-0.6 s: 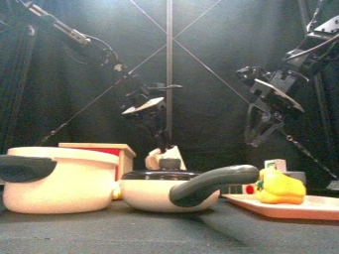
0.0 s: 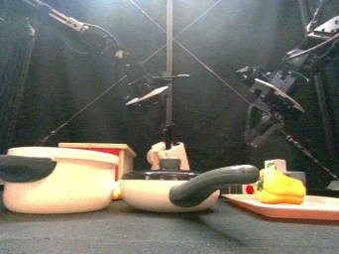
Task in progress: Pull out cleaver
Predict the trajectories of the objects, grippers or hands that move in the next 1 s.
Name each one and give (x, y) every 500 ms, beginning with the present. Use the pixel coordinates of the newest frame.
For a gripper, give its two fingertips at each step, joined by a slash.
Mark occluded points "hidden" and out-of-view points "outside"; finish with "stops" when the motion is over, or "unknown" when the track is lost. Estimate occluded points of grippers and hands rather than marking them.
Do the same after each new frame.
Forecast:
toy cleaver with pale blade: (159, 148) (156, 146) (153, 136)
left gripper: (164, 138)/(160, 136) (162, 135)/(158, 133) (158, 125)/(154, 123)

